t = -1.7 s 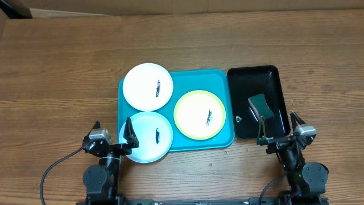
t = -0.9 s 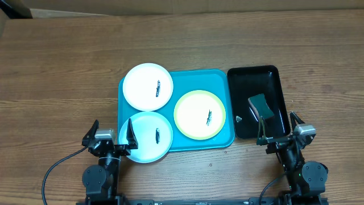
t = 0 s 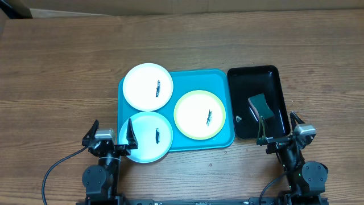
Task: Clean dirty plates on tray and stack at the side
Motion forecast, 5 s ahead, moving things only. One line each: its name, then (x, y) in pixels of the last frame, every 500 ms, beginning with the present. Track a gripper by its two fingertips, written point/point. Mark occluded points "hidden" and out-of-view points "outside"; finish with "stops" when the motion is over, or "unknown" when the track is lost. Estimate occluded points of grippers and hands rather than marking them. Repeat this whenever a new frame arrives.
robot's left gripper: (98, 121)/(129, 121) (98, 121)/(129, 121) (99, 121)/(129, 121) (99, 121)/(129, 121) (99, 121)/(129, 121) (104, 121)/(133, 121) (115, 123)/(144, 127) (125, 97)/(146, 94) (156, 108)/(171, 107) (160, 100)/(174, 100) (165, 108)/(175, 107)

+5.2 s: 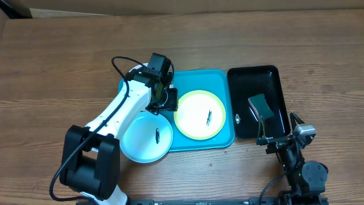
robot's left gripper: (166, 108)/(176, 107) (166, 102)/(187, 101) (161, 96)/(187, 95) stops
robot's right gripper: (262, 117)/(291, 113) (260, 119)/(287, 115) (266, 106)/(292, 105) (249, 124)/(249, 124) (228, 134)/(228, 134) (227, 137)/(227, 137) (227, 142)/(227, 142) (229, 123)/(230, 123) (251, 125)/(251, 125) (249, 134)/(249, 134) (245, 133)/(245, 133)

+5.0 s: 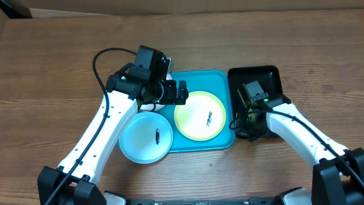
robot's left gripper: (161, 96)/(187, 95) (161, 96)/(187, 95) (161, 96)/(187, 95) (161, 96)/(187, 95) (161, 96)/(187, 95) (161, 96)/(187, 95) (161, 96)/(187, 95) (169, 95)/(178, 95) (165, 107)/(177, 106) (172, 113)/(178, 112) (177, 115)/(178, 115)
robot's right gripper: (245, 133)/(245, 133) (246, 138)/(247, 138) (240, 122)/(241, 122) (243, 120)/(243, 120) (241, 125)/(241, 125) (237, 127)/(237, 127) (240, 113)/(247, 115) (252, 99)/(273, 105) (252, 99)/(275, 104) stops

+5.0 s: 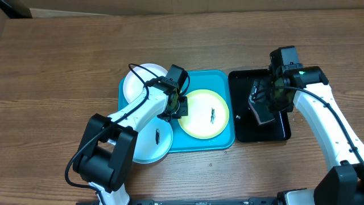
green sponge: (262, 112) (262, 112) (262, 112) (262, 112) (261, 112) (259, 113) (256, 114) stops
robot's right gripper: (253, 98)/(276, 103) (254, 99)/(276, 104) (252, 106)/(273, 109) (254, 110)/(275, 113) (254, 109)/(275, 110) (256, 115)/(267, 114) (246, 119)/(264, 117) (247, 118)/(263, 117) (247, 115)/(264, 114) stops

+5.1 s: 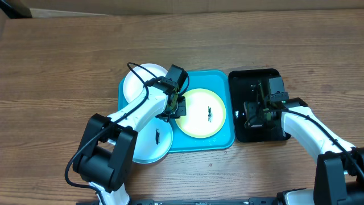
green sponge: (254, 115) (254, 115) (254, 116) (254, 116) (254, 116) (255, 114) (255, 108) (255, 108) (256, 107) (256, 102) (242, 87)
robot's right gripper: (249, 113)/(261, 112) (250, 115)/(261, 114) (251, 117)/(261, 116) (250, 117)/(262, 116) (251, 118)/(261, 117) (256, 113)/(257, 113) (256, 108)/(256, 108) (256, 108)/(256, 108) (257, 107)/(257, 107) (261, 106)/(261, 106) (246, 85)/(246, 85)

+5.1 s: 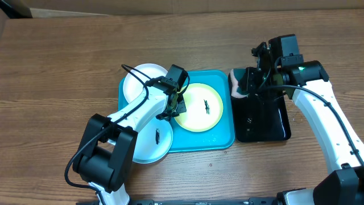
green sponge: (239, 84) (212, 94) (212, 101) (213, 101) (213, 102) (212, 102) (209, 100) (206, 98) (231, 96) (258, 102) (259, 106)
robot's right gripper: (240, 85)/(241, 85) (215, 95)/(215, 95) (214, 101)/(214, 101) (214, 99)/(214, 98) (216, 99)/(216, 99) (214, 103)/(214, 103) (207, 106)/(207, 106) (193, 107)/(193, 107) (235, 96)/(235, 96) (257, 103)/(260, 103) (251, 96)/(273, 100)

